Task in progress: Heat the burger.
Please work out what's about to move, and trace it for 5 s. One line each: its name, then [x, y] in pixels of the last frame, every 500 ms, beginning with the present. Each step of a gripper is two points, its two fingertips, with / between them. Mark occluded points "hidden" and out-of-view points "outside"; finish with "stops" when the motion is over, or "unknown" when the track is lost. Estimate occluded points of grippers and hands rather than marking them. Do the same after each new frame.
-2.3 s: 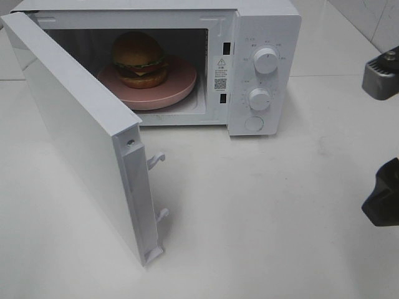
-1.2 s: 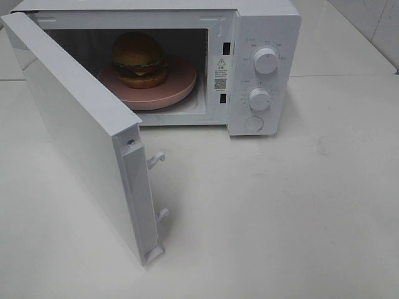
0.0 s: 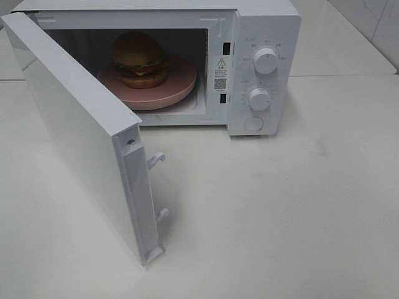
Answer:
white microwave door: [84, 133] [84, 133] [84, 133] [84, 133] [84, 133] [84, 133] [84, 133] [84, 133] [84, 133] [89, 129] [115, 110]
left gripper: outside outside outside outside outside outside outside outside outside [59, 115]/[63, 118] [97, 104]/[101, 107]

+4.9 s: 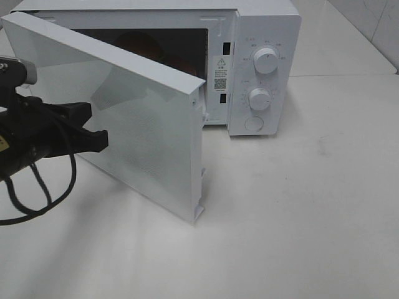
white microwave door: [110, 115] [124, 98] [129, 87] [130, 81] [130, 78] stops
left gripper: [87, 108]/[90, 110] [124, 92]/[128, 93] [144, 75]/[148, 76] [167, 68]/[172, 69] [178, 69]/[183, 71] [175, 73]/[179, 75] [177, 106]/[182, 107] [131, 131]/[135, 132] [72, 152]/[76, 154] [4, 170]/[8, 173] outside

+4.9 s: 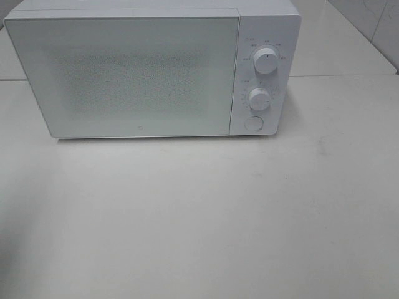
right gripper: outside outside outside outside outside outside outside outside outside [377, 92]/[382, 85] [345, 98]/[377, 93]

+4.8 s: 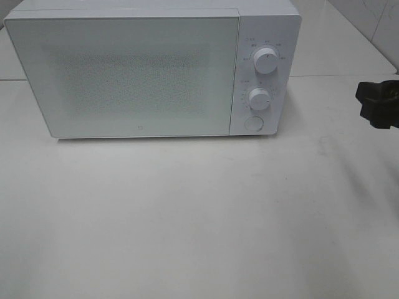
right gripper: [358, 91]/[384, 87] [320, 113]/[363, 107] [292, 127]/[341, 122] [269, 116]/[318, 113] [248, 101]/[293, 98] [239, 95]/[280, 93] [237, 94]/[278, 93] [236, 99]/[277, 98] [241, 96]/[272, 96] [245, 94]/[270, 100] [249, 92]/[268, 104]

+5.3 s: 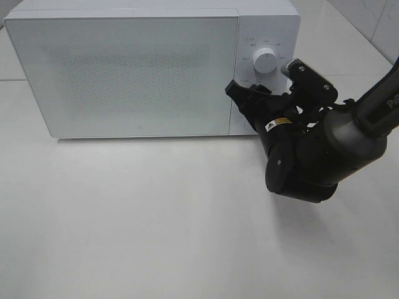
right gripper: [252, 91]/[267, 107] [258, 89]/[261, 109] [262, 89]/[257, 109] [263, 89]/[256, 109] [264, 90]/[254, 109] [264, 89]/[254, 110] [262, 86]/[254, 116] [252, 79]/[252, 118] [233, 89]/[236, 119] [250, 151]/[262, 158] [297, 183]/[308, 181]

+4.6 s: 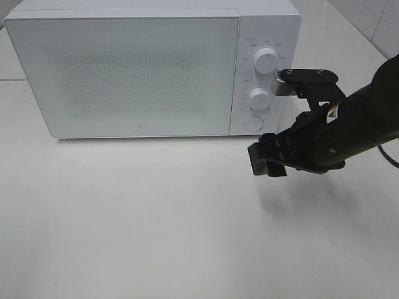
right gripper: [258, 169]/[274, 171] [307, 186]/[317, 183] [366, 202]/[364, 193] outside outside outside outside outside outside outside outside

